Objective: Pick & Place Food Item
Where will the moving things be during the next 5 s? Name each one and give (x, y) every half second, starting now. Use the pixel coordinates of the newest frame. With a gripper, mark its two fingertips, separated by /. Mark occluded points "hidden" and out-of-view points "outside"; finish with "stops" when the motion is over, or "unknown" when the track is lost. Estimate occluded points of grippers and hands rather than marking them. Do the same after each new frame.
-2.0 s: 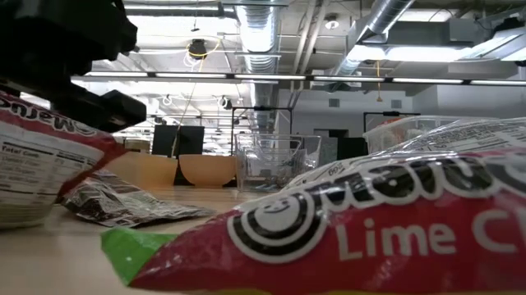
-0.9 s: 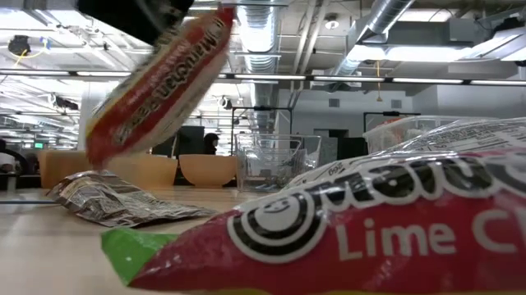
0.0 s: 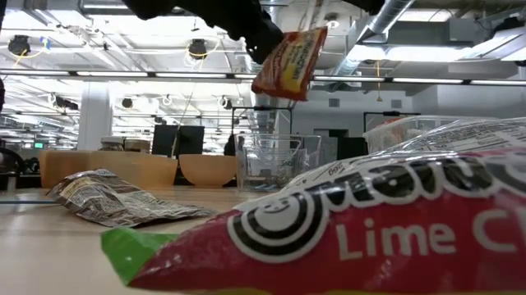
red ramen packet: (290, 64) (287, 54) (285, 43) (284, 39) (281, 41) (284, 48) (291, 57) (299, 65) (322, 63) (354, 63) (393, 84)
robot's left gripper: (280, 37)/(280, 37) (280, 10)/(280, 10) (276, 10)/(276, 10) (277, 10)/(277, 10) (278, 10)/(278, 10) (278, 10)/(278, 10) (269, 13)/(275, 22) outside/(260, 5) outside stops
robot's right gripper: outside outside/(325, 4) outside/(301, 19) (292, 9)/(296, 26) (294, 17)/(294, 20) (294, 17)/(294, 17) (294, 19)/(294, 19) (303, 36)/(303, 36) (323, 40)/(323, 40) (362, 39)/(362, 39) (399, 63)/(399, 63)

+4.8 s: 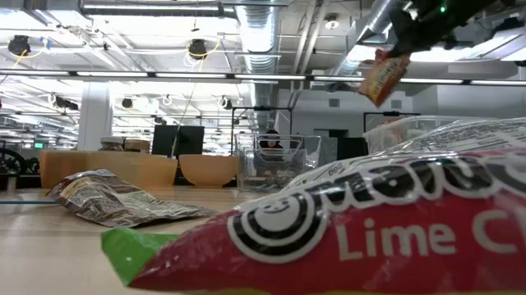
red ramen packet: (385, 76) (404, 97) (407, 111) (405, 134) (404, 146) stops
robot's right gripper: (388, 54)/(388, 54) (406, 72)/(406, 72) (407, 86)/(407, 86) (408, 116)/(408, 116) (406, 124)/(407, 124) (407, 127)/(407, 127) (407, 129)/(407, 129) (404, 128)/(405, 128) (396, 125)/(403, 126) (391, 95)/(404, 99) (390, 70)/(399, 78)

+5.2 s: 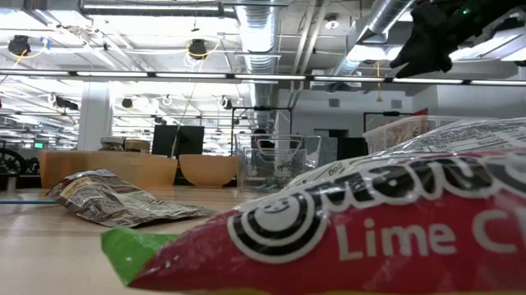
robot's right gripper: (390, 67)/(396, 77) (390, 59)/(382, 71) (393, 31)/(377, 44) (390, 20)/(374, 36) (378, 73)/(374, 92) (422, 119)/(417, 140) outside/(478, 80) (464, 85)/(405, 149) (500, 67)/(423, 163) (484, 108)/(426, 187) (473, 103)/(431, 164)

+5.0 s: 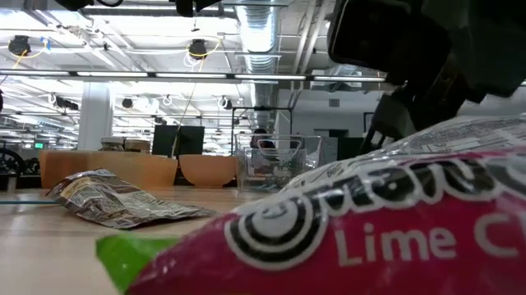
pink and yellow ramen packet: (381, 223) (374, 225) (371, 221) (385, 191) (398, 168) (387, 179) (376, 191) (373, 191) (374, 190) (368, 183) (358, 168)
robot's right gripper: (473, 103)/(431, 164) (480, 153)/(443, 203) (445, 180)/(440, 186) (418, 193)/(418, 193) (372, 164)/(372, 164) (357, 124)/(353, 129) (378, 107)/(357, 138) (365, 145)/(347, 176) (354, 168)/(347, 183) (347, 168)/(347, 169) (334, 144)/(334, 144)

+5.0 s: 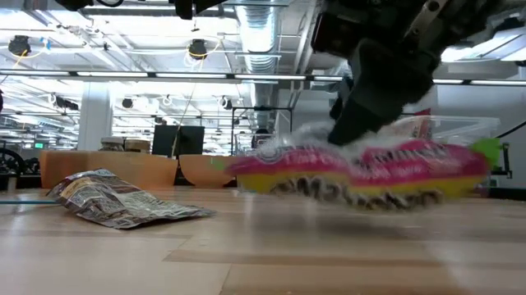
pink and yellow ramen packet: (358, 168) (357, 103) (371, 83) (379, 79) (404, 75) (430, 99) (440, 130) (438, 141) (435, 140) stops
robot's left gripper: outside outside (233, 11)/(240, 22) (233, 16)/(239, 28) stops
robot's right gripper: (334, 144)/(334, 144) (358, 79)/(358, 79) (376, 73)/(376, 73) (378, 66)/(378, 66) (408, 59)/(408, 59) (432, 83)/(432, 83) (433, 111)/(433, 111) (429, 131)/(429, 131) (421, 124)/(427, 123) (405, 78)/(413, 81) (412, 21)/(409, 30)

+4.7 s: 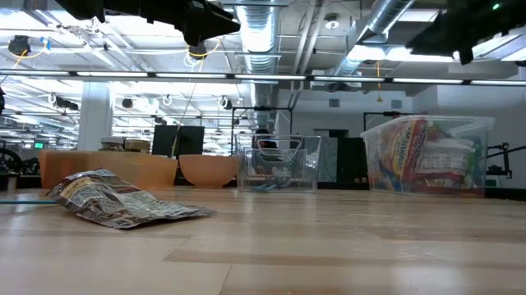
brown and orange jerky pouch: (125, 201) (125, 201) (125, 201) (125, 201) (125, 201) (125, 201) (125, 201) (124, 201) (124, 200) (140, 184) (170, 149)
robot's left gripper: (233, 18)/(240, 28) (233, 18)/(240, 27) (233, 20)/(240, 28) outside outside outside (236, 49)/(237, 26) (170, 205)/(150, 218) (147, 232)/(139, 244) (147, 241)/(147, 241) (193, 143)/(193, 143)
robot's right gripper: (404, 49)/(408, 56) (412, 19)/(407, 28) (405, 17)/(400, 25) (403, 0)/(399, 8) outside/(399, 1) outside/(399, 8) outside/(400, 9) outside/(401, 11) (407, 5)/(401, 16) stops

